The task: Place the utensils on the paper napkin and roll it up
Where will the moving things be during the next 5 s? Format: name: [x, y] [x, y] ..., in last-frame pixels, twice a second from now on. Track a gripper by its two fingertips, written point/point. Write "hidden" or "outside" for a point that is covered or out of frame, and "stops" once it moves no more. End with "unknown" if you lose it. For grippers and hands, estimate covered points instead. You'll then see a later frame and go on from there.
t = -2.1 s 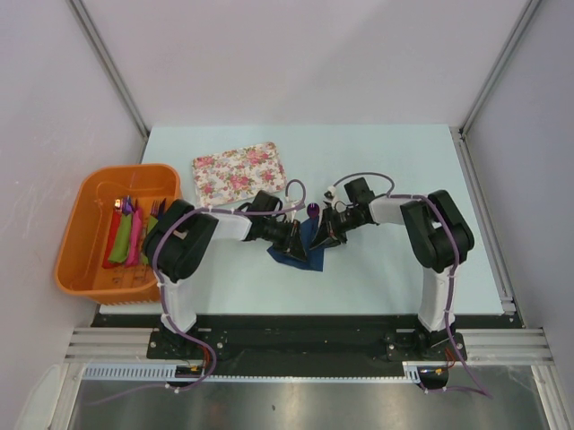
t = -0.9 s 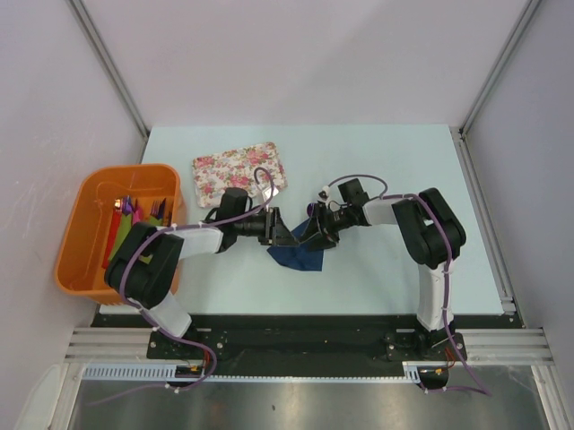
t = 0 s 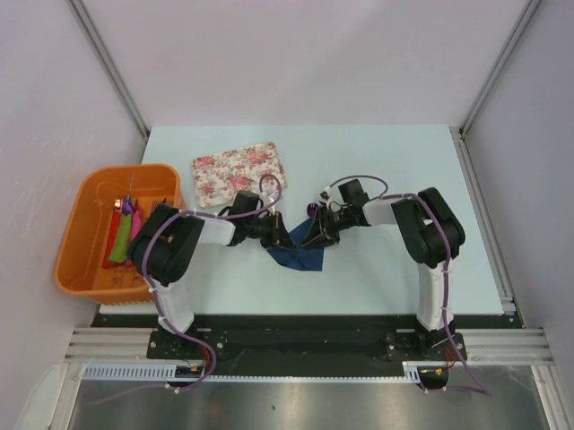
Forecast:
robot's left gripper: [297, 248]/[297, 248] [295, 249]/[295, 249] [295, 249]/[295, 249] [294, 246]/[296, 246] [310, 249]/[312, 249] [308, 255]/[308, 255] [308, 255]/[308, 255] [308, 255]/[308, 255] [309, 250]/[310, 250] stops
robot's right gripper: [302, 245]/[305, 247] [306, 226]/[306, 226] [309, 240]/[309, 240] [309, 242]/[309, 242] [309, 242]/[309, 242] [309, 239]/[310, 239] [310, 226]/[311, 226] [310, 235]/[310, 235] [309, 235]/[309, 235] [309, 233]/[310, 233] [312, 228]/[313, 227]

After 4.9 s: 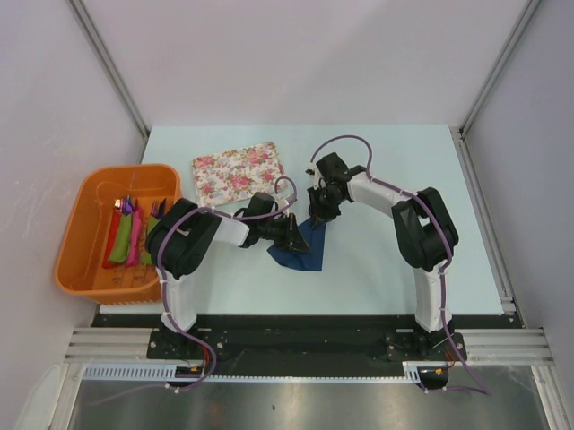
robot's left gripper: [310, 250]/[310, 250] [310, 250]/[310, 250] [309, 248]/[311, 248] [308, 248]/[309, 248] [279, 236]/[291, 234] [270, 247]/[282, 245] [270, 238]/[281, 236] [291, 264]/[293, 264] [298, 266]/[299, 266] [298, 264]/[298, 264] [285, 255]/[293, 254]

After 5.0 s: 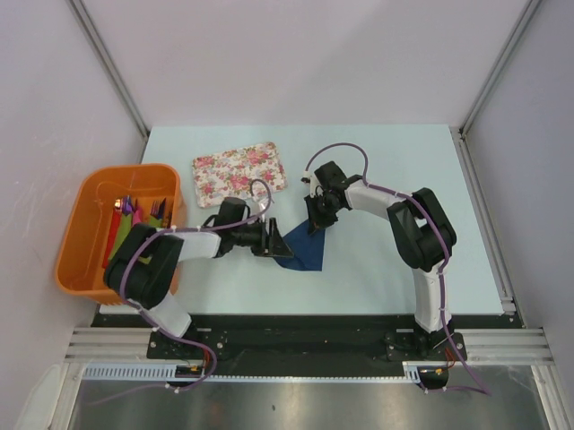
blue paper napkin: [302, 248] [302, 248] [304, 248] [303, 248] [305, 247] [309, 247] stops
robot's left gripper: [285, 254]/[293, 254] [272, 247]/[282, 245] [294, 244]/[303, 243] [280, 243]/[286, 242] [286, 249]/[287, 249] [306, 248]/[306, 248] [308, 259]/[308, 259] [308, 258]/[308, 258] [308, 257]/[308, 257] [324, 245]/[324, 245] [322, 253]/[322, 253]

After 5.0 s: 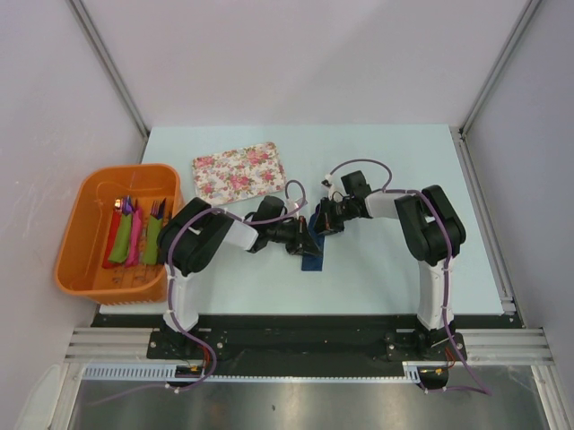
robot's left gripper: [322, 253]/[322, 253] [322, 254]/[322, 254] [322, 253]/[322, 253] [322, 253]/[322, 253] [328, 254]/[328, 254] [331, 254]/[331, 254] [332, 254]/[332, 254] [333, 255]/[333, 255] stops
robot's right gripper: [310, 236]/[310, 236] [318, 215]/[319, 215] [318, 230]/[318, 231] [315, 233]/[315, 233] [314, 234]/[314, 234] [314, 234]/[314, 234] [317, 232]/[317, 233] [325, 224]/[328, 226] [319, 229]/[324, 231] [323, 226]/[328, 228] [326, 235]/[332, 237]

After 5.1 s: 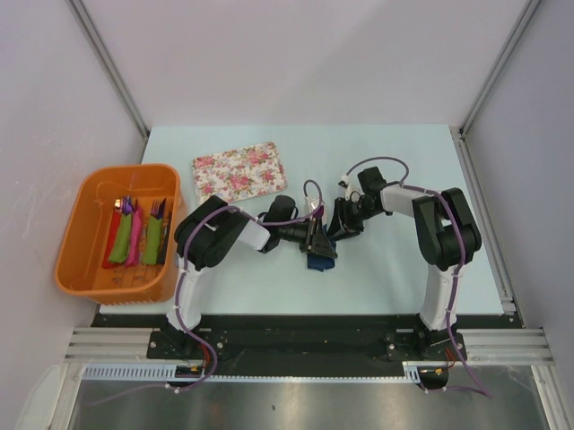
blue paper napkin: [321, 248] [324, 249] [322, 248] [321, 248] [322, 249] [322, 249] [321, 245] [322, 236] [325, 227] [322, 239] [318, 248]
purple metallic spoon: [317, 235] [317, 235] [316, 234] [316, 234] [316, 234] [316, 234] [316, 229] [316, 218] [314, 206] [307, 218] [302, 227]
robot's left gripper: [334, 257]/[337, 256] [335, 256]/[339, 255] [327, 257]/[330, 255] [323, 270]/[323, 269] [323, 270]/[323, 270] [323, 269]/[323, 269] [313, 231]/[320, 230] [259, 183]/[277, 187] [246, 181]/[265, 197] [283, 217]/[287, 244] [299, 225]/[300, 252]
robot's right gripper: [326, 238]/[332, 240] [330, 243]/[330, 243] [328, 243]/[328, 243] [328, 243]/[328, 243] [321, 232]/[329, 234] [320, 233]/[320, 233] [321, 227]/[321, 227] [321, 215]/[321, 215] [317, 203]/[317, 203] [311, 217]/[311, 217] [304, 232]/[304, 232]

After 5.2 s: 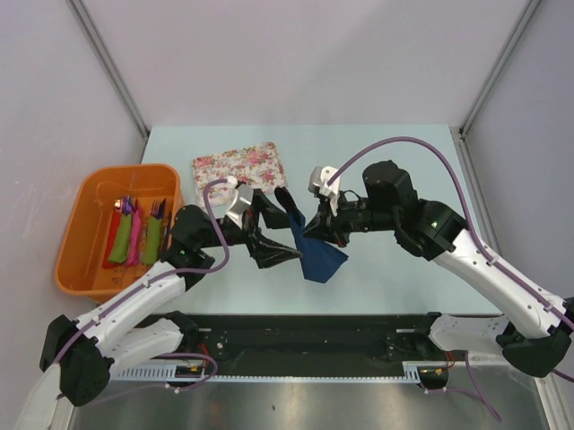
blue paper napkin: [317, 251] [316, 252] [315, 253] [311, 258] [306, 264] [303, 260] [297, 240] [296, 209] stops
purple metallic spoon: [300, 230] [296, 233] [293, 236] [291, 240] [289, 244] [288, 241] [286, 225] [280, 193] [282, 192] stops
metallic knife: [301, 231] [300, 234] [299, 237] [297, 241] [295, 245] [294, 243] [293, 226] [286, 193] [288, 192] stops
robot's left gripper: [302, 224]/[302, 252] [305, 226]/[305, 248] [306, 240]/[306, 244] [305, 247]/[305, 248] [300, 249]/[300, 250] [299, 251]/[299, 252] [300, 226]/[300, 227] [289, 195]/[289, 195] [292, 193]/[293, 193] stops
robot's right gripper: [302, 233]/[302, 233] [300, 234]/[300, 234] [299, 233]/[299, 233] [298, 242]/[306, 214] [323, 269]/[329, 241] [326, 255]/[326, 255] [313, 234]/[318, 225] [321, 204]/[336, 190] [290, 220]/[303, 204] [288, 224]/[297, 212] [288, 228]/[290, 222]

